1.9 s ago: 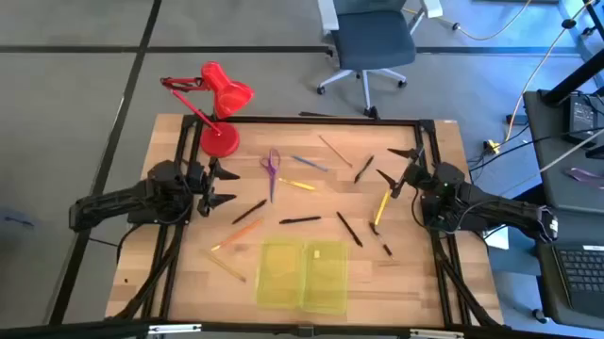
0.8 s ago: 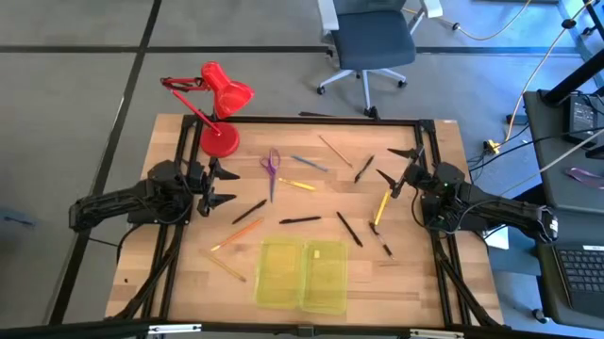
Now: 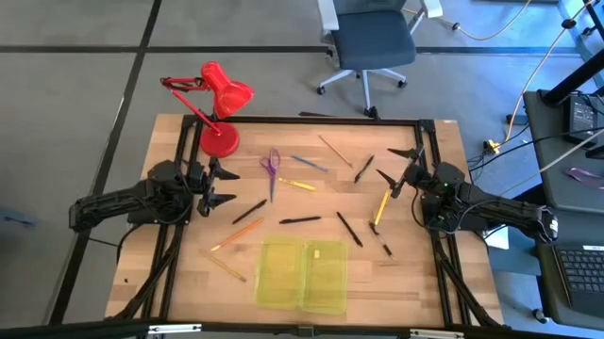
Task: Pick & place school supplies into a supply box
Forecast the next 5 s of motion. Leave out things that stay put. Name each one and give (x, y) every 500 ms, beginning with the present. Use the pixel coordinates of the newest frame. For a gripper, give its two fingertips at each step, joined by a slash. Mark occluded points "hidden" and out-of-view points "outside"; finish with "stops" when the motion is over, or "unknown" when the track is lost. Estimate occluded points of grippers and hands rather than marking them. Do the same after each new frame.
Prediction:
robot's left gripper: (240, 178)/(236, 196) (240, 178)/(236, 196) (240, 178)/(236, 196) (240, 178)/(236, 196) (240, 178)/(236, 196) (238, 168)/(237, 186) (229, 147)/(235, 161) (232, 152)/(237, 165) (253, 163)/(254, 180) (249, 188)/(254, 206) (217, 232)/(228, 246)

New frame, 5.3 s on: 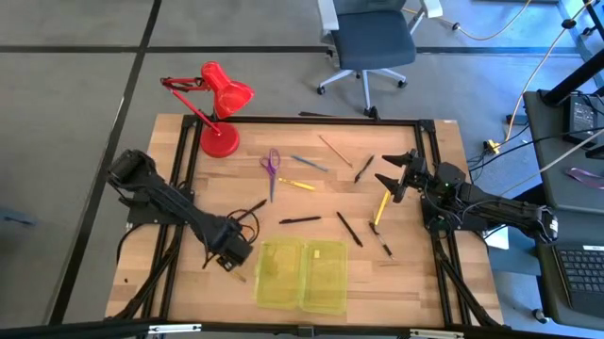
orange pen: hidden hidden hidden hidden hidden (280, 229) (305, 238) (321, 260) (322, 271) stops
robot's left gripper: (210, 242)/(222, 256) (212, 240)/(222, 253) (214, 246)/(220, 255) (219, 247)/(220, 250) (220, 249)/(220, 250) (247, 241)/(247, 242) (299, 254)/(300, 254) (313, 286)/(314, 287) (307, 294)/(308, 295) stops

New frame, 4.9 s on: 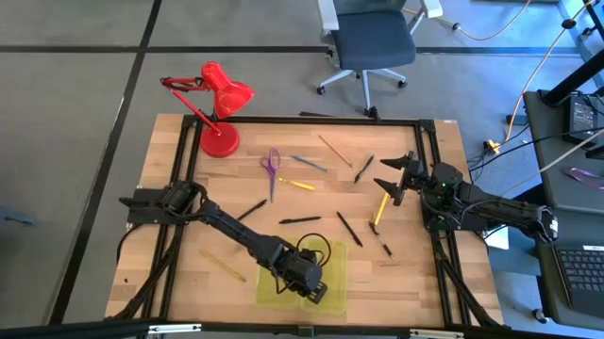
robot's left gripper: (308, 292)/(310, 294) (309, 286)/(315, 290) (301, 243)/(306, 250) (267, 217)/(271, 223) (268, 224)/(269, 228) (258, 214)/(258, 218) stops
robot's right gripper: (374, 178)/(380, 161) (374, 178)/(380, 161) (374, 177)/(380, 161) (375, 174)/(380, 161) (378, 172)/(380, 159) (377, 173)/(380, 159) (377, 173)/(386, 158) (383, 179)/(400, 167) (374, 188)/(389, 175) (371, 190)/(385, 175) (376, 192)/(392, 179)

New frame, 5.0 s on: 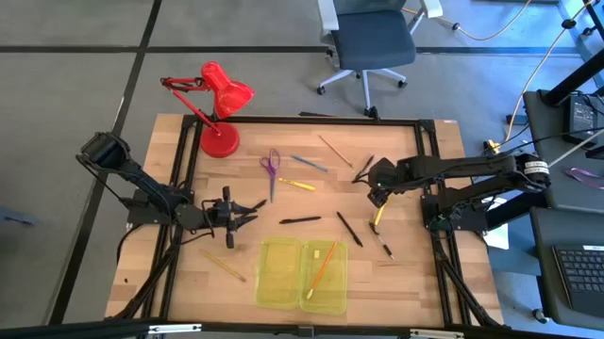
yellow marker: (382, 207) (382, 207) (382, 207) (382, 207) (382, 207) (381, 208) (379, 209) (377, 210) (378, 208) (363, 208) (328, 225)
robot's left gripper: (257, 212)/(258, 216) (257, 212)/(258, 216) (257, 212)/(258, 216) (257, 212)/(258, 217) (257, 212)/(258, 217) (257, 213)/(258, 219) (258, 217)/(258, 222) (258, 217)/(258, 222) (258, 223)/(257, 229) stops
robot's right gripper: (376, 192)/(392, 179) (376, 194)/(394, 184) (376, 197)/(394, 189) (372, 203)/(391, 196) (371, 200)/(391, 196) (373, 201)/(391, 198) (371, 202)/(385, 200) (372, 201)/(379, 199) (374, 199)/(376, 198) (353, 194)/(355, 193) (309, 233)/(309, 230)

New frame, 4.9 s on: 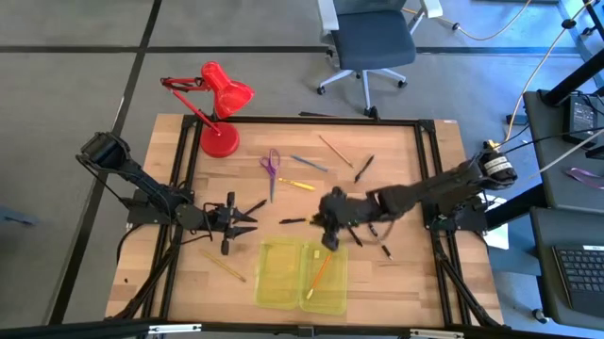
yellow marker: (328, 222) (329, 237) (329, 251) (327, 259) (322, 262) stops
robot's left gripper: (258, 222)/(257, 228) (258, 222)/(257, 228) (258, 222)/(257, 228) (258, 222)/(257, 228) (258, 222)/(257, 228) (258, 223)/(257, 228) (258, 223)/(257, 228) (258, 223)/(257, 228) (257, 210)/(258, 220) stops
robot's right gripper: (310, 223)/(311, 220) (303, 251)/(303, 248) (315, 257)/(314, 254) (325, 268)/(323, 265) (326, 271)/(323, 267) (330, 268)/(328, 263) (362, 233)/(364, 230) (368, 240)/(370, 236) (368, 236)/(373, 228) (372, 232)/(378, 225) (372, 237)/(379, 230)

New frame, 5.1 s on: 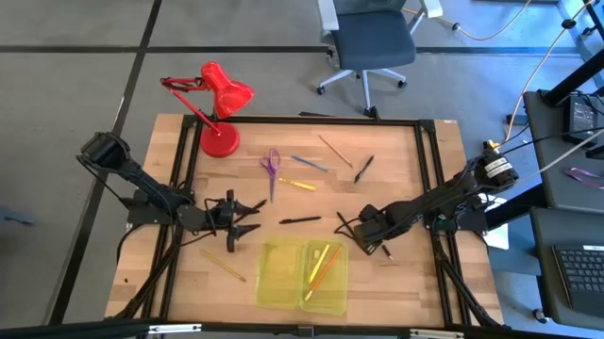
black and clear pen: (380, 242) (381, 241) (372, 239) (355, 251) (338, 264) (330, 270) (330, 278) stops
black pen: (249, 212) (249, 212) (249, 212) (249, 212) (249, 212) (249, 212) (249, 212) (249, 212) (249, 211) (248, 209) (277, 226)
robot's left gripper: (260, 213)/(261, 225) (260, 213)/(261, 226) (267, 211)/(268, 221) (258, 206)/(261, 216) (256, 205)/(260, 214) (254, 201)/(259, 209) (252, 202)/(257, 210) (251, 203)/(255, 210) (253, 207)/(254, 207) (256, 206)/(257, 206) (288, 223)/(288, 224)
robot's right gripper: (373, 237)/(378, 231) (376, 235)/(377, 233) (362, 237)/(363, 235) (322, 263)/(321, 260) (325, 272)/(323, 269) (325, 275)/(323, 272) (328, 277)/(322, 269) (335, 273)/(330, 264) (348, 259)/(345, 249) (354, 242)/(356, 234) (349, 234)/(352, 226)

